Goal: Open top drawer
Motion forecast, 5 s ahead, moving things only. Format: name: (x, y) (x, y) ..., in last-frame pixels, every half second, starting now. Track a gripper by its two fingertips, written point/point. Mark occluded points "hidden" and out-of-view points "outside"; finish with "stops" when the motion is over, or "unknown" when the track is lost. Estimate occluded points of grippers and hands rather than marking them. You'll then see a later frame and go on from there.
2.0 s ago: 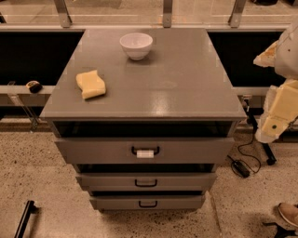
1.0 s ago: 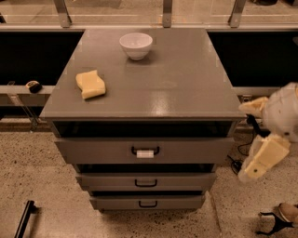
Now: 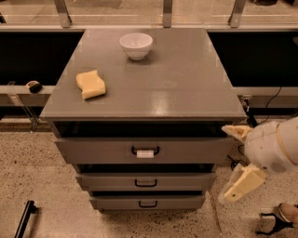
white robot gripper with yellow fingers: (222, 128)/(221, 200) (219, 126)/(218, 199) (207, 129)/(205, 200) (193, 133)/(192, 201) (192, 134)/(192, 200) (189, 135)/(191, 198) (186, 133)/(192, 192) (182, 129)/(190, 186) (182, 131)/(188, 182) (183, 133)/(188, 181) (185, 131)/(190, 183)

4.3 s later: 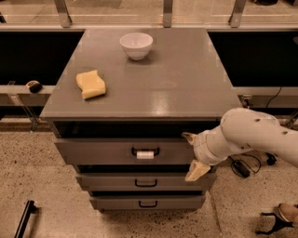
grey drawer with white-wrapped handle: (145, 144) (145, 145) (145, 146) (145, 147) (145, 147) (145, 149) (145, 154) (144, 159) stops
white robot gripper with yellow fingers: (182, 134)/(187, 180) (184, 132)/(189, 182) (186, 129)/(192, 184) (187, 127)/(193, 185) (182, 134)/(187, 179) (178, 146)/(181, 174) (178, 157)/(181, 179) (178, 167)/(180, 183) (174, 162)/(180, 190) (175, 149)/(189, 205) (176, 153)/(195, 222)

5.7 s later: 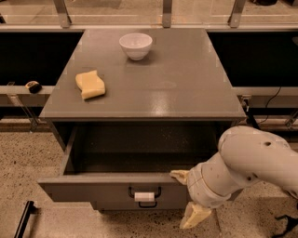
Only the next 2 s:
grey drawer with white-wrapped handle: (144, 163) (144, 175) (144, 187) stops
white robot gripper with yellow fingers: (170, 173)/(182, 227) (166, 193)/(179, 236) (162, 204)/(180, 236) (157, 180)/(182, 236) (156, 161)/(187, 236)

